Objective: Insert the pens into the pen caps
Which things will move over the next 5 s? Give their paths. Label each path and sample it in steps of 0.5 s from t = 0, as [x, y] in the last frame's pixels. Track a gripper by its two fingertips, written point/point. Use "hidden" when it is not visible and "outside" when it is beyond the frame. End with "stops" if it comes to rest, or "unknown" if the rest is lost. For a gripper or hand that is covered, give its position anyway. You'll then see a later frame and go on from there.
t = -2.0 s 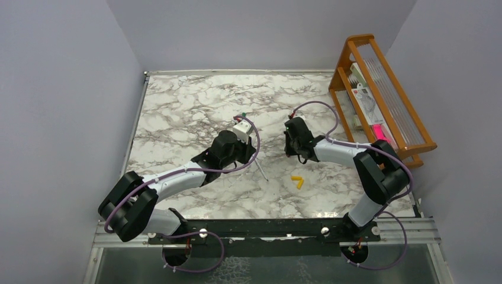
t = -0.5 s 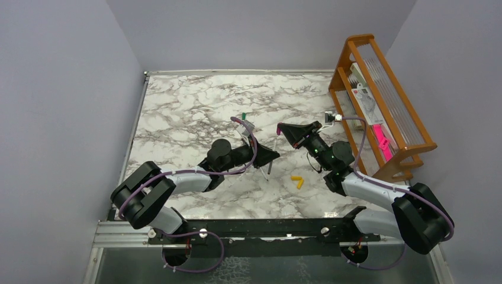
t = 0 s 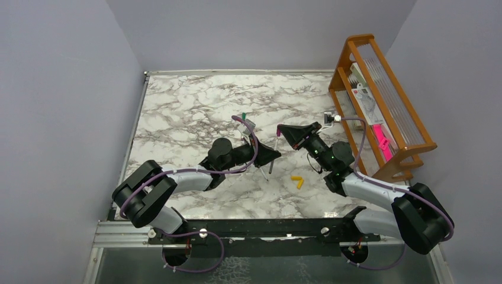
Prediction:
magenta pen cap: [278, 132] [278, 133] [277, 135] [279, 137] [281, 137] [283, 137] [284, 138] [282, 136] [271, 120] hidden hidden
white pen with magenta tip: [274, 155] [274, 155] [274, 156] [276, 155] [278, 153] [280, 152] [280, 155] [277, 152] [267, 137] [255, 126] [248, 127]
robot's left gripper: [280, 153]/[281, 154] [280, 154]/[281, 154] [280, 154]/[281, 155] [283, 151]/[283, 151] [284, 147]/[285, 148] [287, 146]/[288, 147] [287, 148]/[288, 149] [286, 149]/[287, 150] [273, 132]/[274, 133] [256, 120]/[257, 120] [247, 124]/[248, 124]
robot's right gripper: [279, 126]/[280, 125] [279, 128]/[280, 127] [278, 129]/[278, 129] [280, 131]/[281, 131] [282, 132]/[282, 132] [284, 132]/[285, 131] [285, 135]/[286, 135] [286, 135]/[287, 135] [291, 139]/[297, 136] [290, 144]/[296, 143] [290, 147]/[296, 146]

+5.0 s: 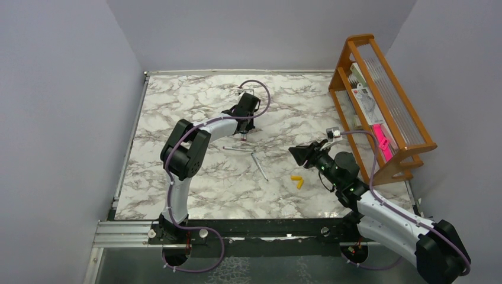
white pen with yellow tip: [260, 166] [260, 166] [260, 166] [260, 166] [264, 162] [264, 161] [264, 160] [265, 155] [267, 145] [280, 146] [286, 145]
robot's left gripper: [247, 124]/[248, 124] [247, 126]/[250, 126] [242, 121]/[247, 121] [233, 127]/[237, 127] [237, 130]/[244, 129] [260, 137]/[265, 137] [266, 139]/[269, 139] [264, 146]/[264, 146] [265, 132]/[265, 132] [281, 135]/[281, 134] [286, 134]/[286, 133]
robot's right gripper: [290, 147]/[296, 146] [283, 159]/[290, 158] [258, 167]/[266, 163] [257, 170]/[262, 167] [266, 166]/[267, 165] [264, 161]/[265, 160] [264, 159]/[265, 158] [262, 159]/[265, 157] [284, 151]/[296, 147] [291, 146]/[303, 141] [290, 145]/[298, 142]

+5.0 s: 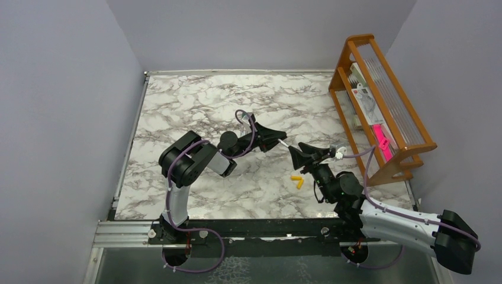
white pen with yellow tip: [286, 145] [289, 143] [287, 141] [274, 148] [273, 145] [274, 144] [267, 143] [254, 128] [248, 125] stops
robot's left gripper: [286, 134]/[286, 133] [289, 132]/[289, 131] [289, 136]/[286, 125] [263, 111]/[260, 107] [261, 129]/[261, 132] [272, 149]/[271, 154] [271, 151]/[271, 151] [256, 130]/[256, 131] [251, 129]/[251, 129] stops
robot's right gripper: [290, 145]/[298, 142] [290, 144]/[293, 143] [286, 140]/[287, 139] [268, 151]/[269, 150] [275, 139]/[276, 138] [272, 145]/[273, 144] [274, 146]/[280, 136] [293, 156]/[303, 155] [304, 171]/[307, 172] [295, 172]/[306, 171] [296, 174]/[301, 173]

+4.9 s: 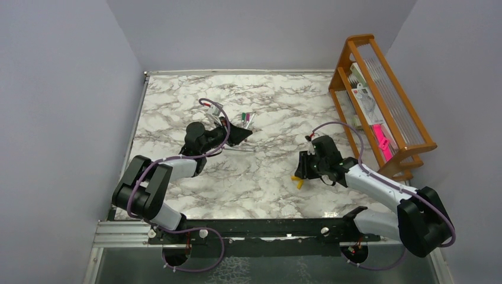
robot's right gripper: [296, 174]/[302, 173] [298, 174]/[299, 173] [295, 176]/[296, 176] [296, 179]/[297, 179] [298, 176]/[299, 176] [293, 178]/[294, 178] [288, 173]/[289, 173] [291, 166]/[292, 165] [291, 167]/[301, 165] [293, 168]/[299, 167] [293, 164]/[295, 164]

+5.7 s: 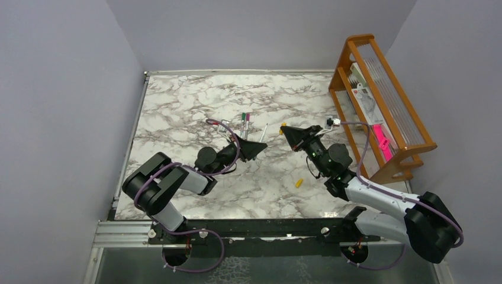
white pen with yellow tip: [261, 140] [264, 139] [267, 139] [271, 139] [272, 139] [273, 139] [273, 139] [272, 139] [273, 139] [275, 138] [278, 138]
robot's left gripper: [266, 144]/[267, 144] [270, 146]/[270, 146] [274, 149]/[274, 149] [274, 147]/[274, 147] [275, 148]/[275, 148] [275, 148]/[275, 149] [275, 147]/[275, 148] [275, 147]/[275, 148] [277, 145]/[277, 145] [280, 140]/[280, 140] [283, 138]/[283, 139]

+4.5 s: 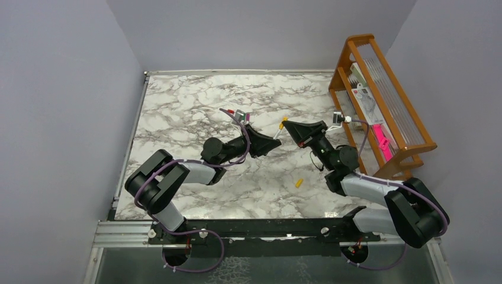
white pen with yellow tip: [275, 138] [278, 138] [277, 141] [275, 136] [272, 115] [273, 126] [273, 131] [274, 136] [275, 137] stops
yellow pen cap: [283, 123] [284, 122] [283, 124] [280, 118] [274, 97] [279, 111] [280, 116] [282, 122] [284, 121] [291, 125] [290, 126]
robot's left gripper: [280, 140]/[281, 141] [283, 139]/[284, 140] [286, 148]/[286, 148] [281, 130]/[281, 131] [280, 114]/[280, 115] [279, 130]/[279, 130] [279, 134]/[279, 135] [280, 139]/[280, 141] [282, 140]/[282, 141] stops
robot's right gripper: [283, 123]/[283, 122] [283, 121]/[283, 121] [282, 131]/[283, 130] [277, 155]/[278, 155] [279, 169]/[280, 168] [285, 131]/[292, 124] [277, 127]/[282, 120] [276, 123]/[278, 120] [278, 123]/[279, 122] [284, 129]/[285, 127] [282, 128]/[283, 127]

